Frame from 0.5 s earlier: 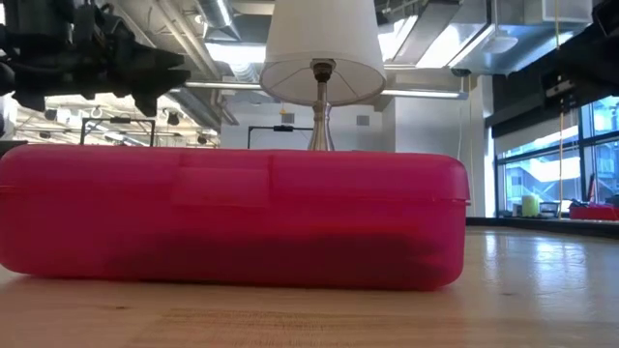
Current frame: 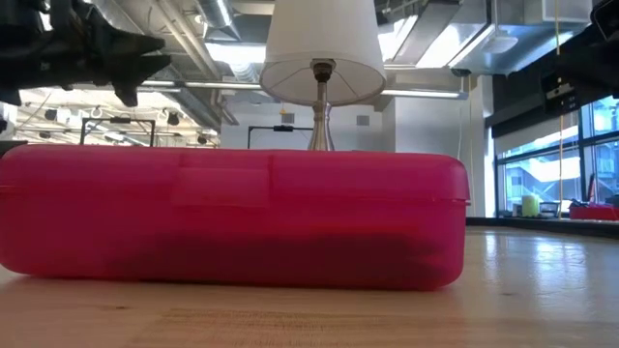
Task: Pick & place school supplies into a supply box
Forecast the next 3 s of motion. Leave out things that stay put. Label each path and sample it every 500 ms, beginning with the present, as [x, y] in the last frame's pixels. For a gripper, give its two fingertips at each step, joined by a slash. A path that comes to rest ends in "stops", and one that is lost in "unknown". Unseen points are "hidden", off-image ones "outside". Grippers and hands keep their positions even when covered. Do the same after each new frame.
robot's left gripper: [171, 58]/[164, 44] [174, 100]/[171, 89] stops
robot's right gripper: [556, 62]/[554, 63] [556, 61]/[553, 62] [530, 74]/[529, 75] stops

